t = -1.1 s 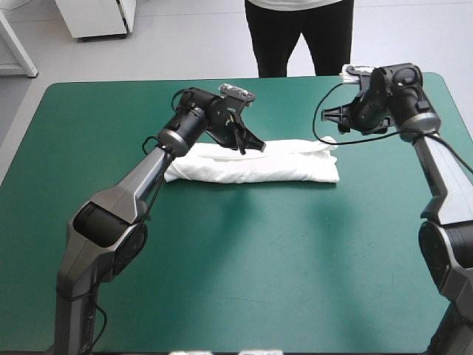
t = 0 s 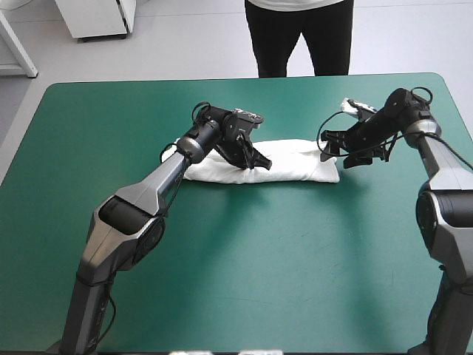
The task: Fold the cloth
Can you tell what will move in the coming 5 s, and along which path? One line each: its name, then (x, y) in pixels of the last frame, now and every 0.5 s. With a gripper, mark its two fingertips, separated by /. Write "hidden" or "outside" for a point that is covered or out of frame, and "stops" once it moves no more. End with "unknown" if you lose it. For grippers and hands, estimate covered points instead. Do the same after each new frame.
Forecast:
white cloth: (251, 161) (248, 161) (248, 157) (248, 151) (243, 150) (233, 151) (214, 154) (206, 161) (204, 161) (204, 161) (209, 162)
left gripper: (250, 169)/(253, 169) (250, 169)/(253, 169) (250, 169)/(253, 169) (249, 170)/(252, 169) (233, 173)/(236, 173) (168, 203)/(171, 202) (116, 259)/(120, 257) (115, 264)/(119, 262) (117, 265)/(121, 262) stops
right gripper: (322, 160)/(345, 167) (314, 166)/(324, 170) (304, 158)/(307, 160) (293, 140)/(296, 143) (281, 139)/(284, 141) (256, 140)/(259, 143) (208, 149)/(213, 151) (185, 155)/(195, 155) (221, 144)/(239, 142) (235, 174)/(251, 171) (239, 181)/(243, 180)

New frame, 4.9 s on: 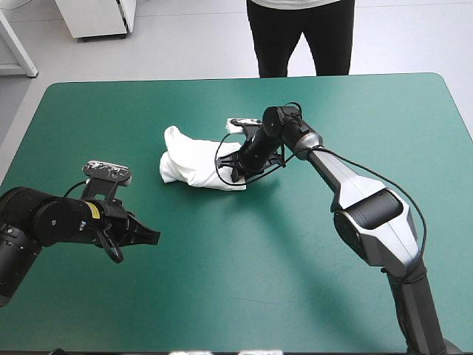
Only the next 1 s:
white cloth: (203, 163) (243, 160) (332, 168)
right gripper: (233, 181)/(236, 180) (276, 177)/(279, 177) (363, 196)/(367, 197)

